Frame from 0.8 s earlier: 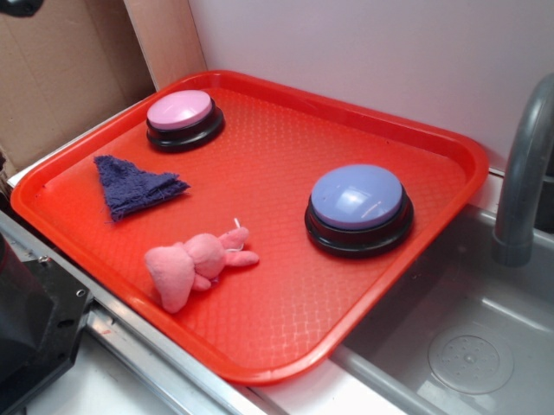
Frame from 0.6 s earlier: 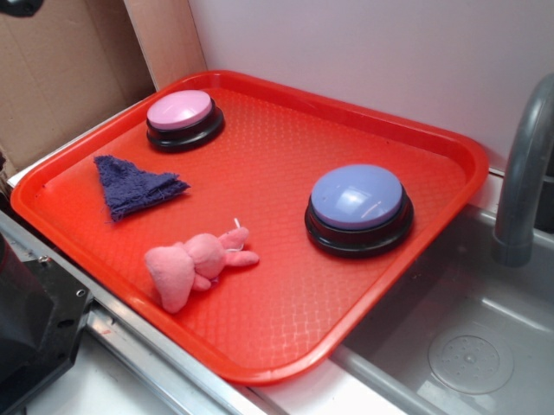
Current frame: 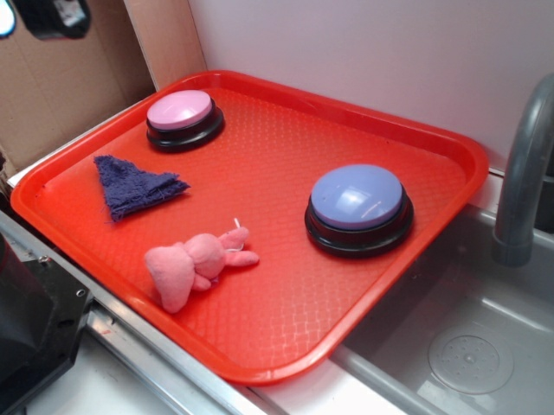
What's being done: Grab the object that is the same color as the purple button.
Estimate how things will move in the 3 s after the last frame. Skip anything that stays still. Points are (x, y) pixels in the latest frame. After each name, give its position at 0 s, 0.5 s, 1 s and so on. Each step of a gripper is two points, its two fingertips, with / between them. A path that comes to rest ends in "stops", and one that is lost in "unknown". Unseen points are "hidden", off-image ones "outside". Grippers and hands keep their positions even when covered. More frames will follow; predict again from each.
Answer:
dark purple cloth: (134, 188) (134, 188) (134, 188) (134, 188) (134, 189) (126, 195) (115, 168)
robot's right gripper: (8, 36)/(68, 34) (35, 94)/(108, 82) (77, 159)/(141, 142) (92, 189)/(151, 170) (105, 193)/(154, 176) (114, 193)/(146, 181) (112, 153)/(135, 149)

